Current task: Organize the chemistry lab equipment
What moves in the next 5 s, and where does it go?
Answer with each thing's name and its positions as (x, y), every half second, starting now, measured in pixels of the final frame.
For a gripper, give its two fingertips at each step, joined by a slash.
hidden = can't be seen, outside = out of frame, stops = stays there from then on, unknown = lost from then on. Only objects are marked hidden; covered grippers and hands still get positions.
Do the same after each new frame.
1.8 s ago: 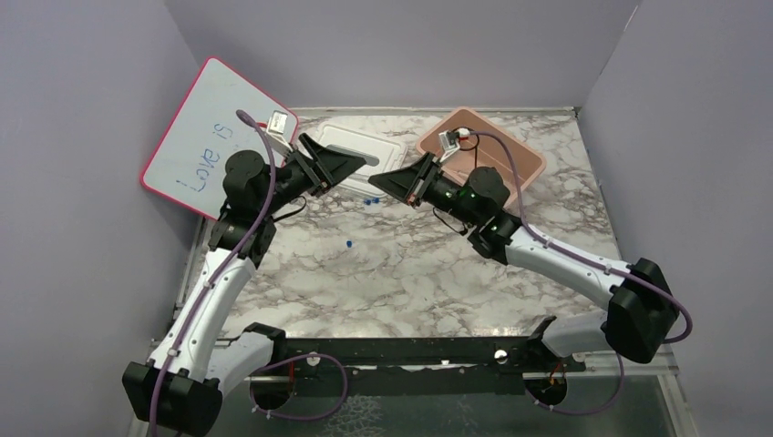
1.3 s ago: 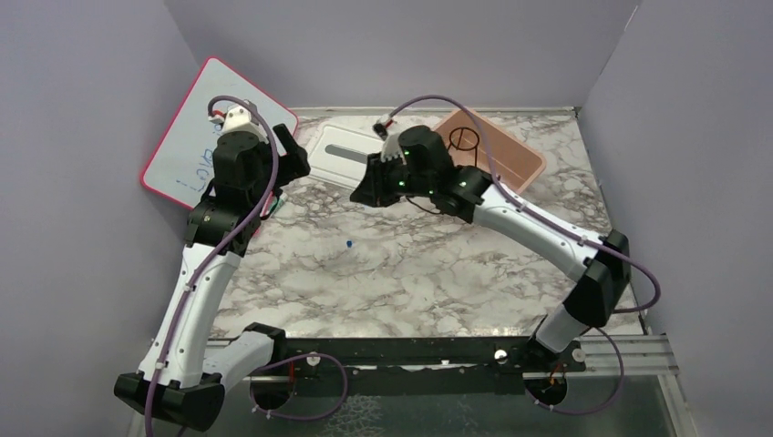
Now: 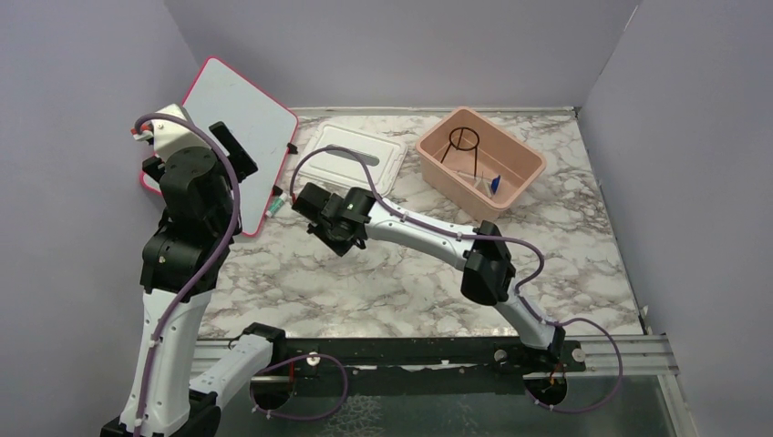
robot's left gripper: (192, 163)/(231, 143) (196, 164)/(236, 145) (199, 164)/(238, 145) (230, 178)/(269, 164) (310, 226)/(340, 227) (342, 248)/(366, 251) (340, 248)/(353, 250) (337, 248)/(345, 250) (337, 241)/(347, 242) (326, 222)/(344, 222) (310, 204)/(329, 200)
robot's right gripper: (341, 249)/(344, 246) (341, 252)/(345, 247) (334, 249)/(340, 242) (348, 251)/(360, 242) (374, 242)/(386, 239) (397, 252)/(407, 252) (397, 252)/(405, 252) (397, 252)/(405, 252) (397, 251)/(405, 251) (376, 212)/(386, 210) (362, 203)/(370, 199)

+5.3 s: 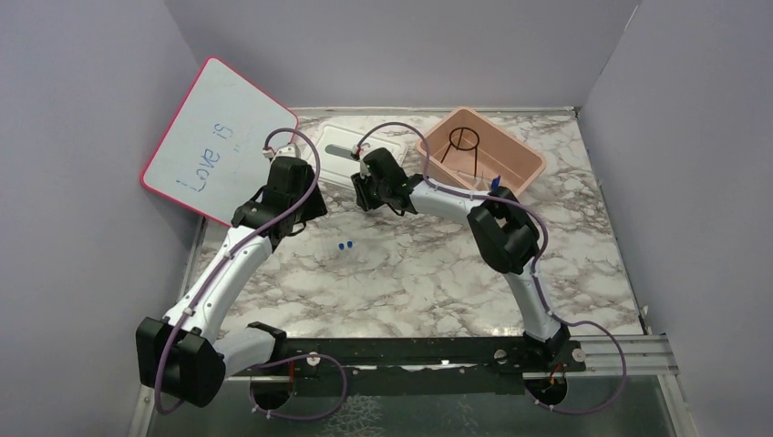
blue-capped test tube: hidden hidden hidden hidden hidden (358, 158) (355, 161) (357, 167) (361, 175) (362, 181) (363, 188)
robot's left gripper: (305, 208)/(322, 203) (308, 212)/(324, 207) (309, 216)/(326, 210) (311, 214)/(329, 207) (336, 187)/(354, 179) (348, 182)/(359, 175) (358, 180)/(363, 176) (364, 184)/(365, 183) (364, 199)/(366, 200) (363, 207)/(365, 207) (363, 206)/(364, 207)
robot's right gripper: (359, 203)/(366, 198) (359, 204)/(364, 200) (352, 199)/(356, 195) (355, 205)/(357, 204) (352, 151)/(354, 151) (357, 155)/(359, 156) (354, 163)/(355, 165) (356, 163)/(360, 167) (365, 171)/(372, 171) stops

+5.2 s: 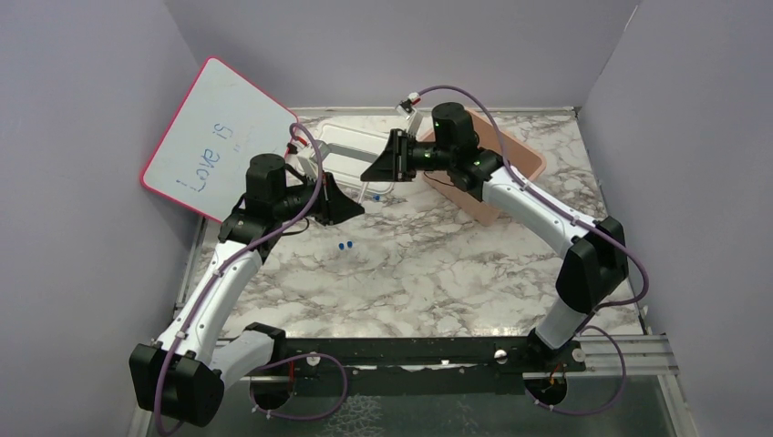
blue-capped test tube: (364, 191) (364, 179) (365, 167) (366, 166) (365, 168) (362, 169) hidden hidden hidden hidden hidden
robot's left gripper: (363, 207)/(364, 208) (355, 189)/(368, 192) (350, 183)/(361, 177) (355, 176)/(361, 172) (355, 173)/(359, 170) (356, 171)/(357, 170) (315, 224)/(318, 223) (324, 252)/(328, 252) (332, 250)/(335, 250) stops
robot's right gripper: (362, 178)/(365, 178) (367, 179)/(368, 181) (374, 153)/(375, 156) (375, 155)/(375, 158) (375, 158)/(375, 161) (378, 164)/(382, 179) (408, 211)/(419, 219) (410, 236)/(421, 242) stops

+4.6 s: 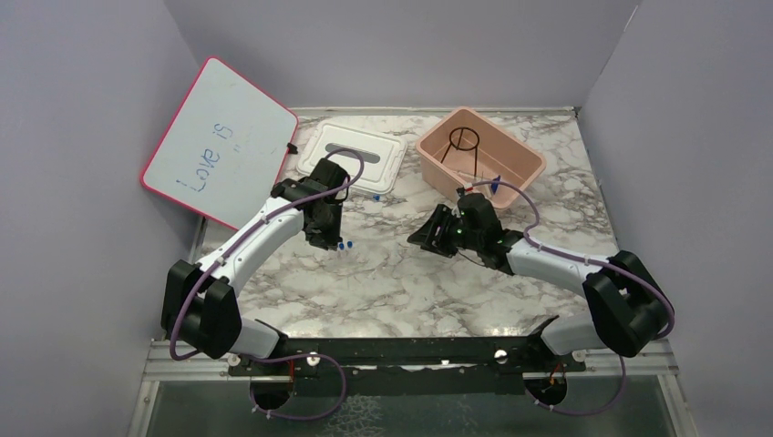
blue-capped test tube: (367, 194) (367, 194) (367, 194) (367, 194) (367, 194) (367, 194) hidden hidden hidden (348, 164) (351, 170)
robot's left gripper: (332, 248)/(335, 248) (332, 248)/(335, 248) (329, 248)/(339, 249) (320, 233)/(334, 233) (316, 199)/(337, 195) (315, 198)/(336, 194) (314, 199)/(336, 194) (312, 198)/(334, 193) (313, 199)/(337, 192) (330, 188)/(354, 181) (352, 188)/(360, 185)
robot's right gripper: (409, 238)/(421, 245) (410, 239)/(421, 245) (410, 239)/(421, 246) (404, 231)/(416, 234) (367, 202)/(382, 199) (364, 198)/(379, 193) (359, 201)/(366, 196) (352, 198)/(354, 195) (355, 202)/(357, 201) (348, 162)/(350, 162) (353, 170)/(354, 171)

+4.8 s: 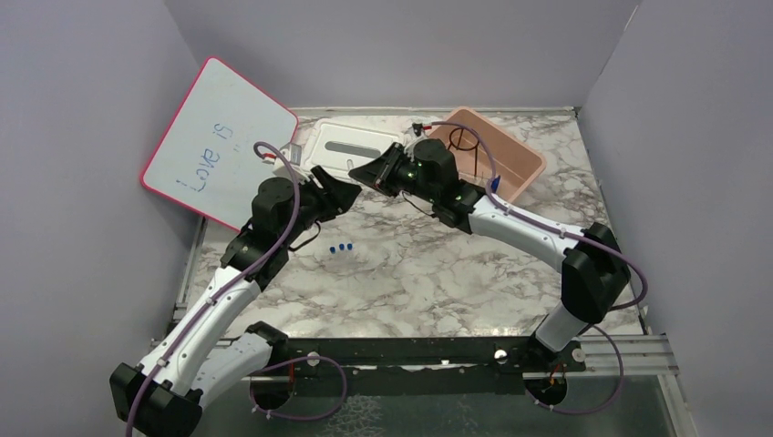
blue-capped test tube: (350, 170) (352, 170) (355, 172) (365, 182) (367, 195) (372, 191) (378, 172) (379, 167) (370, 174) hidden hidden
robot's left gripper: (347, 191)/(359, 186) (356, 186)/(363, 183) (358, 188)/(360, 188) (361, 197)/(363, 199) (363, 209)/(365, 211) (358, 194)/(376, 203) (364, 179)/(377, 173) (370, 173)/(375, 170) (368, 175)/(369, 174) (321, 211)/(323, 211) (311, 251)/(313, 251)
robot's right gripper: (352, 173)/(353, 175) (352, 169)/(353, 171) (347, 169)/(355, 174) (364, 164)/(373, 164) (367, 185)/(371, 185) (380, 180)/(381, 181) (388, 154)/(387, 156) (386, 159)/(386, 161) (386, 162)/(386, 172) (403, 218)/(411, 225) (409, 243)/(419, 250)

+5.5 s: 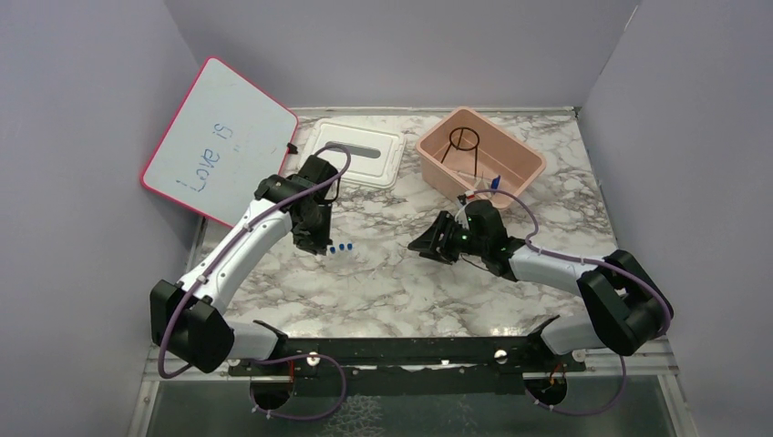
robot's left gripper: (321, 252)/(323, 252) (324, 254)/(326, 254) (323, 253)/(325, 253) (321, 251)/(327, 252) (319, 246)/(327, 246) (313, 228)/(322, 227) (319, 234)/(323, 234) (326, 242)/(327, 242) (324, 244)/(326, 243) (313, 207)/(327, 203) (313, 204)/(333, 195)
robot's right gripper: (410, 245)/(419, 252) (410, 245)/(419, 252) (409, 246)/(418, 253) (410, 247)/(418, 253) (410, 248)/(419, 255) (408, 240)/(418, 245) (402, 230)/(411, 231) (403, 231)/(411, 232) (403, 233)/(412, 233) (383, 194)/(396, 192) (366, 182)/(379, 177)

